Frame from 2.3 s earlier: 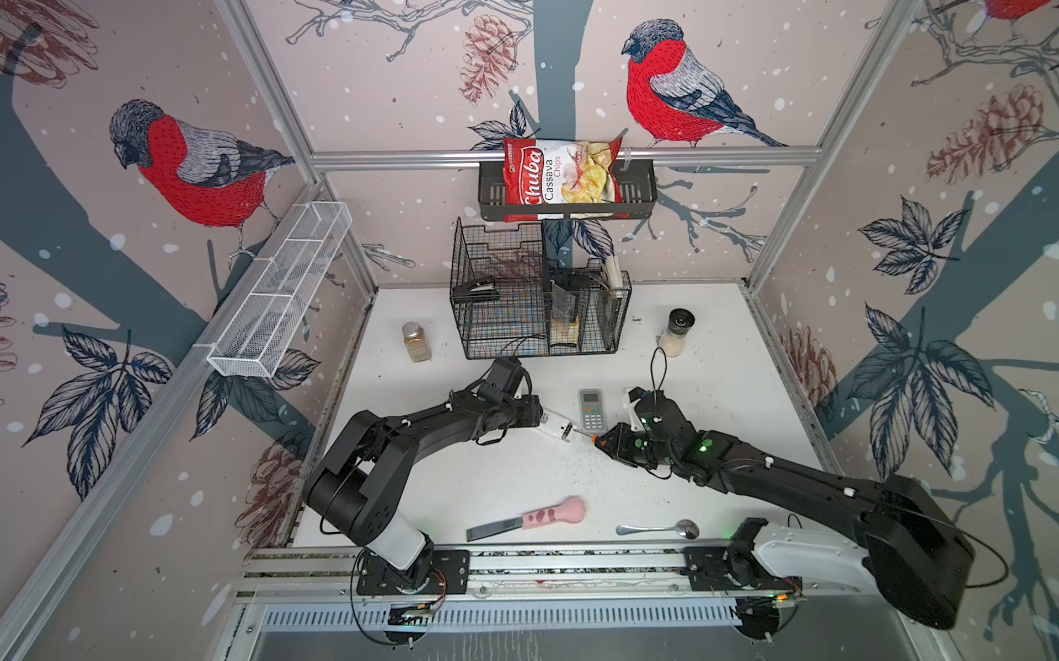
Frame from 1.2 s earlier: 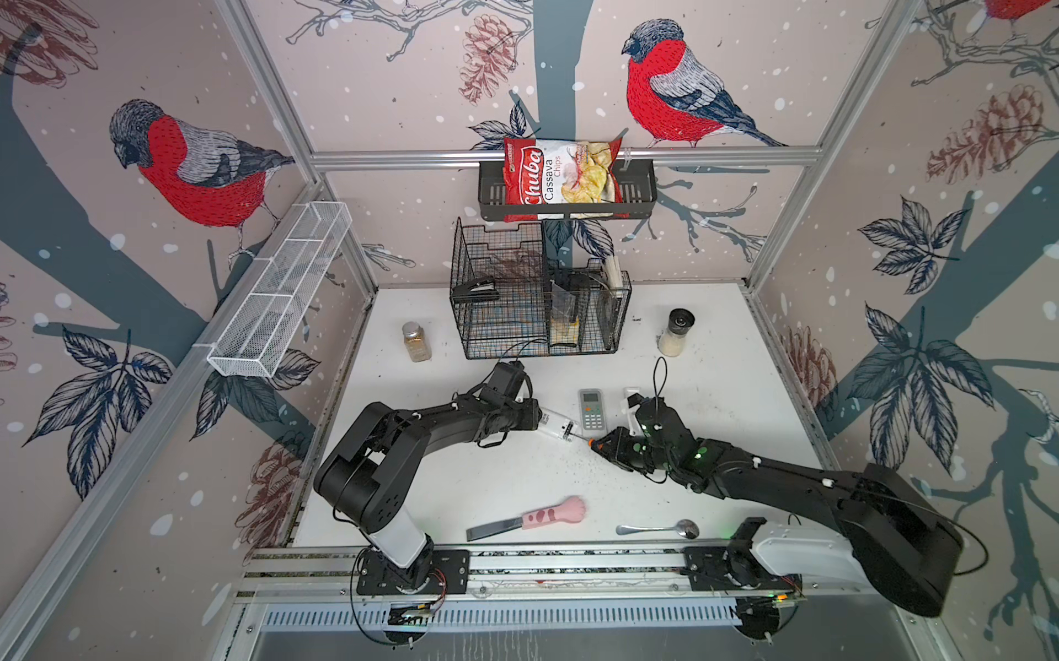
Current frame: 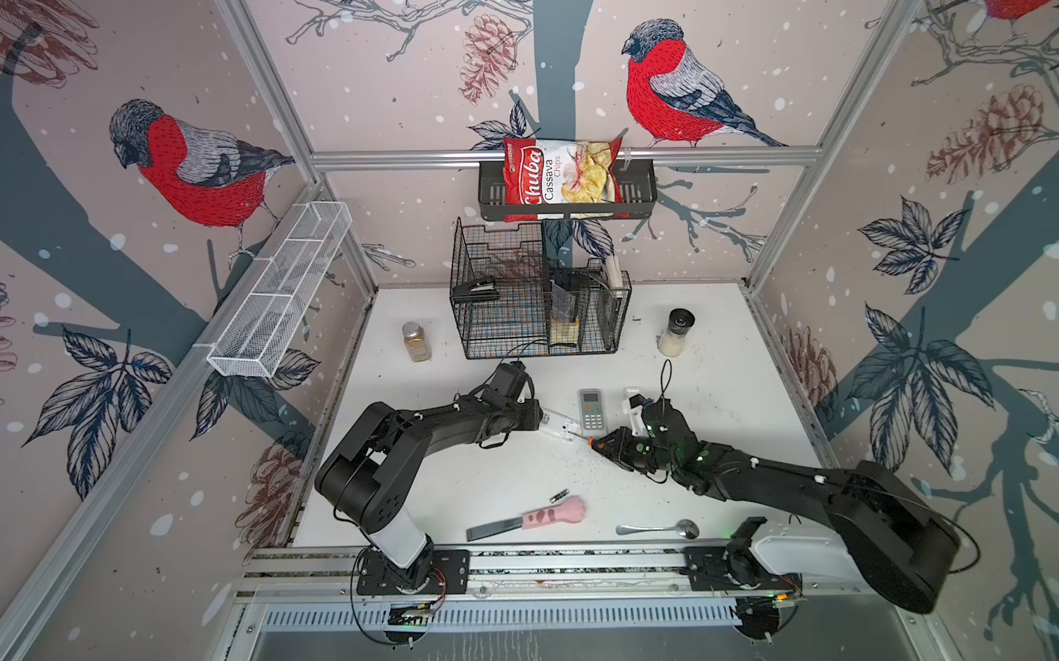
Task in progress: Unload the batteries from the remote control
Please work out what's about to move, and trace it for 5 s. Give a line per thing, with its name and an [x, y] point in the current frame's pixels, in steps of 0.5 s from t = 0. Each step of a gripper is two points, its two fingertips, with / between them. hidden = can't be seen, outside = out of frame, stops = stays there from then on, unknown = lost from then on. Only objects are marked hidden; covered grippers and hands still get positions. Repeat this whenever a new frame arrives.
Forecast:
orange-handled screwdriver: [589, 441] [591, 433] [601, 428] [600, 443] [594, 443] [574, 428] [627, 407] [668, 409] [666, 411] [647, 411] [628, 410]
white remote control: [558, 426] [561, 426] [556, 423] [555, 423] [551, 421] [546, 418] hidden hidden hidden hidden [528, 408]
robot's left gripper: [526, 416]/[542, 416] [522, 417]/[544, 416] [513, 407]/[537, 405] [510, 416]/[534, 412] [508, 420]/[533, 416] [507, 420]/[534, 416] [527, 411]/[556, 408] [535, 409]/[564, 406] [541, 404]/[569, 401] [548, 398]/[581, 397] [566, 399]/[600, 402]
robot's right gripper: [593, 444]/[597, 447] [595, 436]/[599, 438] [602, 433]/[607, 435] [602, 451]/[608, 453] [591, 445]/[597, 447] [574, 430]/[579, 431] [630, 409]/[635, 412] [667, 412]/[672, 416] [665, 416]/[672, 422] [664, 421]/[673, 428] [654, 412]/[667, 421]

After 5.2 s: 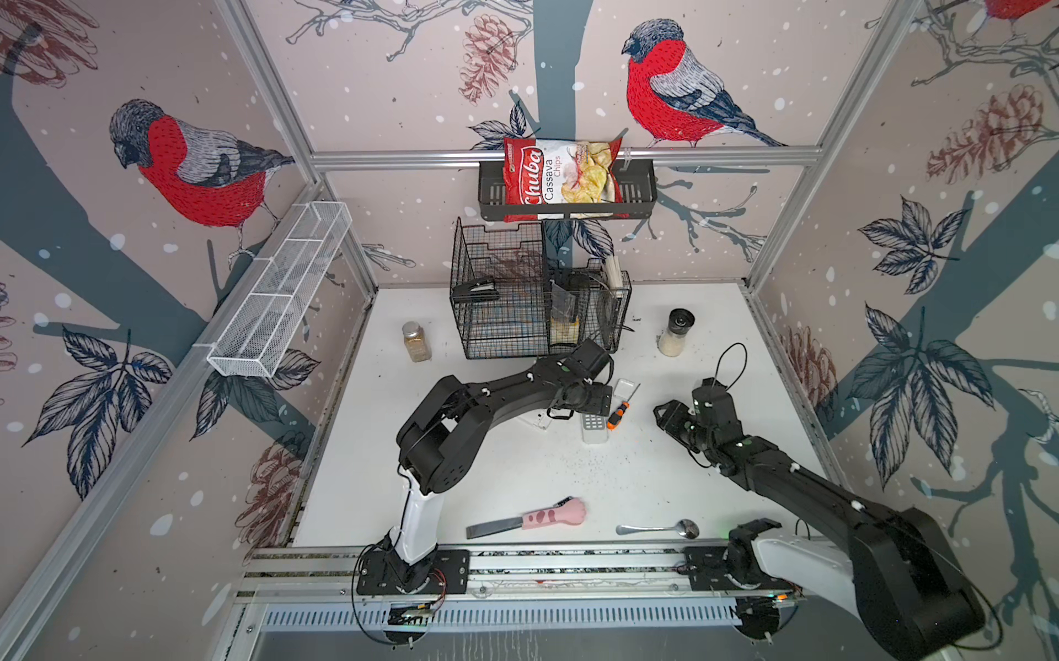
white remote control with grey keypad: [592, 415] [590, 416] [584, 416] [578, 414] [575, 410] [579, 406] [575, 401] [564, 397] [544, 402] [537, 405] [534, 407]
robot's left gripper: [573, 400]/[607, 405] [573, 405]/[604, 410] [577, 402]/[598, 405] [568, 400]/[590, 400] [567, 392]/[588, 388] [571, 386]/[592, 381] [567, 384]/[591, 377] [541, 368]/[565, 356] [523, 390]/[545, 374] [528, 403]/[545, 389] [526, 404]/[538, 393]
robot's right gripper: [655, 408]/[668, 418] [658, 403]/[673, 414] [656, 403]/[671, 413] [627, 412]/[641, 416] [591, 415]/[603, 415] [577, 412]/[586, 412] [576, 409]/[580, 409] [568, 415]/[572, 414] [555, 421]/[560, 418] stops

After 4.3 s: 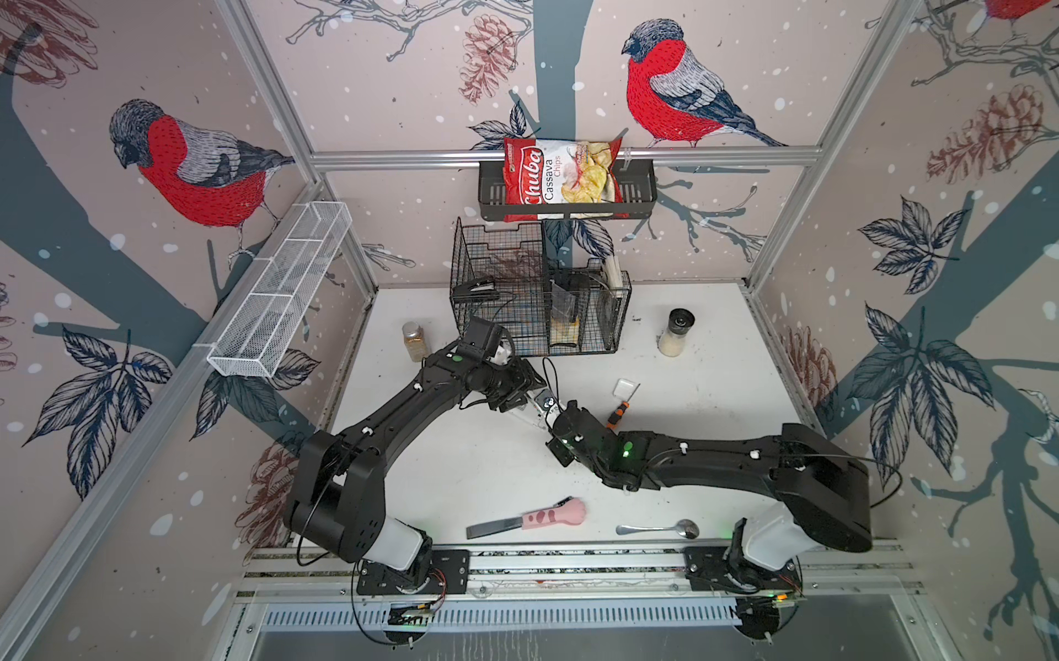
white remote control with grey keypad: [539, 403] [534, 407] [533, 407] [529, 408] [522, 408] [528, 393] [535, 382] stops
robot's left gripper: [528, 398]/[546, 384] [526, 404]/[539, 393] [526, 402]/[536, 393] [527, 399]/[531, 394] [512, 393]/[517, 389] [513, 385]/[515, 381] [522, 373]/[522, 370] [527, 372]/[527, 369] stops
robot's right gripper: [548, 422]/[552, 418] [549, 420]/[553, 416] [548, 421]/[551, 417] [542, 423]/[550, 414] [534, 428]/[555, 405] [560, 399]/[580, 389] [574, 380]/[586, 382] [569, 375]/[580, 378] [563, 382]/[574, 384] stops

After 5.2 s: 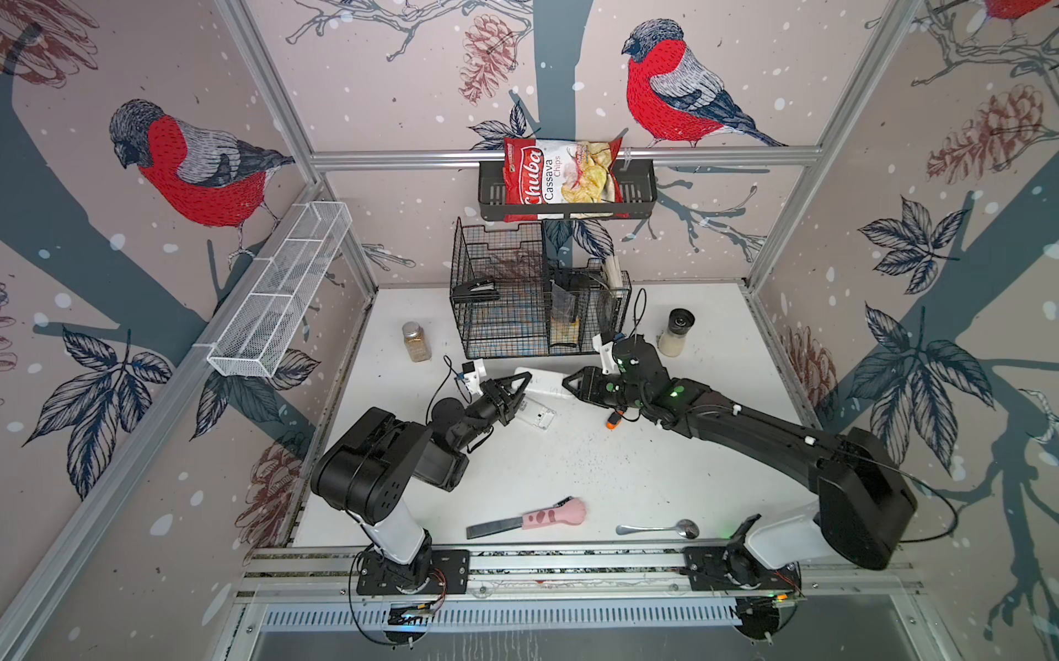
white remote control with grey keypad: [543, 383] [543, 383] [544, 383] [544, 385] [544, 387] [544, 387] [545, 388] [545, 389] [540, 400] [532, 422] [529, 433]
robot's left gripper: [531, 379]/[531, 375] [531, 378]/[530, 375] [531, 379]/[531, 376] [532, 382]/[532, 379] [532, 383]/[532, 380] [531, 383]/[531, 379] [532, 384]/[532, 380] [532, 383]/[532, 380] [528, 394]/[528, 390] [517, 426]/[518, 422] [518, 421]/[519, 417]
robot's right gripper: [564, 384]/[573, 386] [565, 383]/[573, 385] [566, 384]/[575, 387] [569, 385]/[577, 388] [567, 387]/[574, 389] [568, 387]/[572, 388] [567, 386]/[569, 387] [569, 386]/[570, 386] [599, 372]/[600, 372] [639, 380]/[641, 380] [658, 391]/[659, 392]

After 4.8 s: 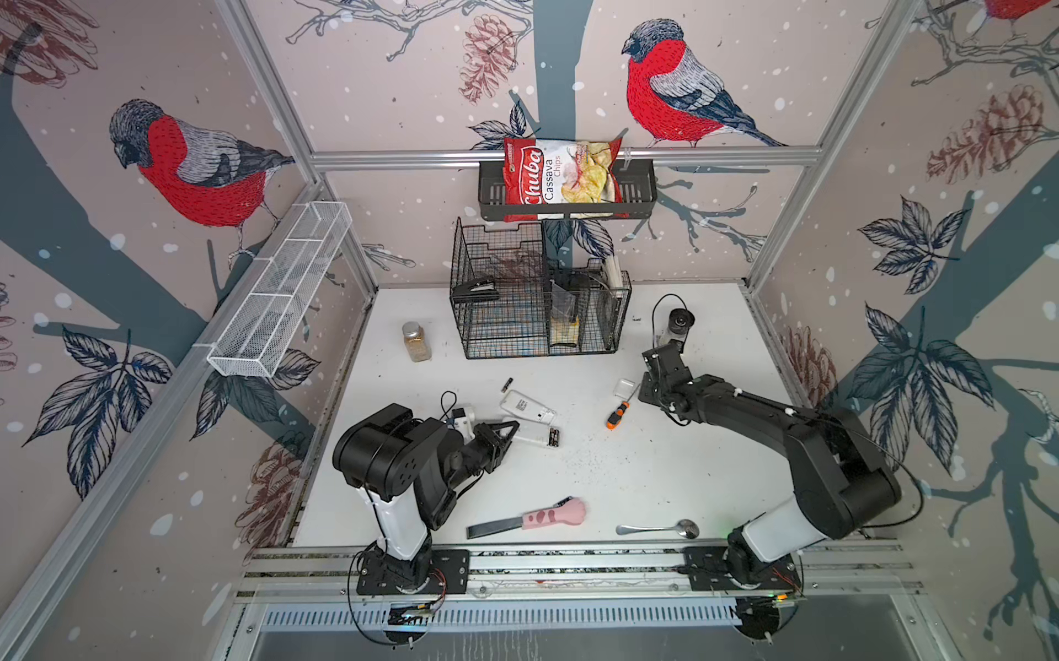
orange-handled screwdriver: [620, 410] [620, 410] [620, 410] [620, 410] [620, 410] [620, 410] [620, 410] hidden hidden [624, 397] [590, 399]
robot's left gripper: [517, 428]/[518, 424] [518, 420]/[520, 417] [510, 437]/[513, 433] [508, 439]/[510, 435] [490, 455]/[499, 442] [474, 461]/[487, 445] [469, 458]/[484, 443] [469, 450]/[485, 436] [480, 431]/[496, 419] [523, 400]/[538, 391] [564, 389]/[578, 384]
robot's right gripper: [654, 387]/[655, 387] [661, 395]/[662, 396] [654, 392]/[667, 396] [649, 384]/[663, 388] [639, 379]/[654, 383] [619, 389]/[639, 394] [607, 411]/[630, 419] [609, 417]/[621, 421] [617, 423]/[625, 425] [618, 419]/[627, 418] [582, 418]/[590, 414]

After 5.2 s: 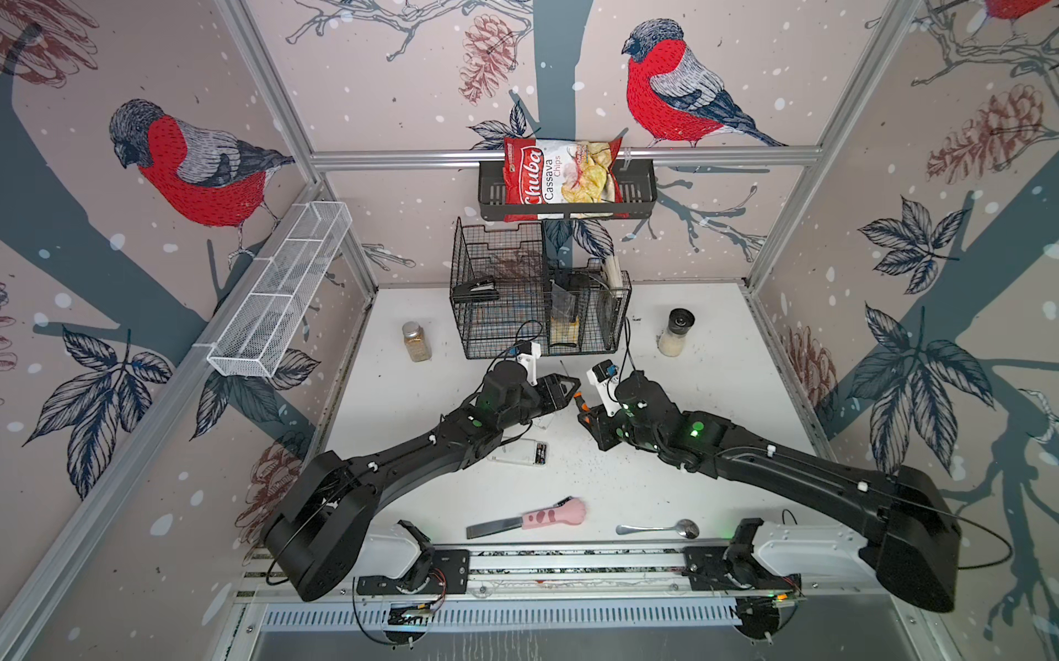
robot's left gripper: [567, 387]/[580, 382] [577, 388]/[584, 385] [579, 387]/[583, 385] [568, 362]/[571, 360] [573, 357]/[575, 355] [576, 360]/[578, 357] [577, 361]/[578, 359] [575, 363]/[577, 361] [572, 366]/[574, 363] [564, 370]/[569, 365] [525, 378]/[533, 372]
robot's right gripper: [579, 418]/[587, 414] [577, 414]/[584, 410] [577, 413]/[586, 408] [583, 400]/[598, 398] [575, 382]/[583, 382] [572, 378]/[577, 378] [574, 377]/[579, 377] [573, 378]/[577, 378] [571, 381]/[576, 381] [573, 384]/[578, 384] [583, 400]/[587, 399]

